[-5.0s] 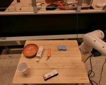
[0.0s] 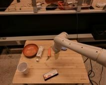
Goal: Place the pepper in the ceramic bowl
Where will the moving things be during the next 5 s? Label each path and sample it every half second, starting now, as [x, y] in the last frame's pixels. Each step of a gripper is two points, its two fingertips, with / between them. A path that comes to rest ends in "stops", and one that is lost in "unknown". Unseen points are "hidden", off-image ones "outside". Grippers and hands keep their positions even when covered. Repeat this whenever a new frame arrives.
robot's right gripper: [55, 59]/[51, 49] [55, 60]/[50, 51] [55, 61]/[50, 52] [55, 61]/[49, 53] [54, 61]/[49, 53] [54, 61]/[49, 53] [54, 61]/[49, 54] stops

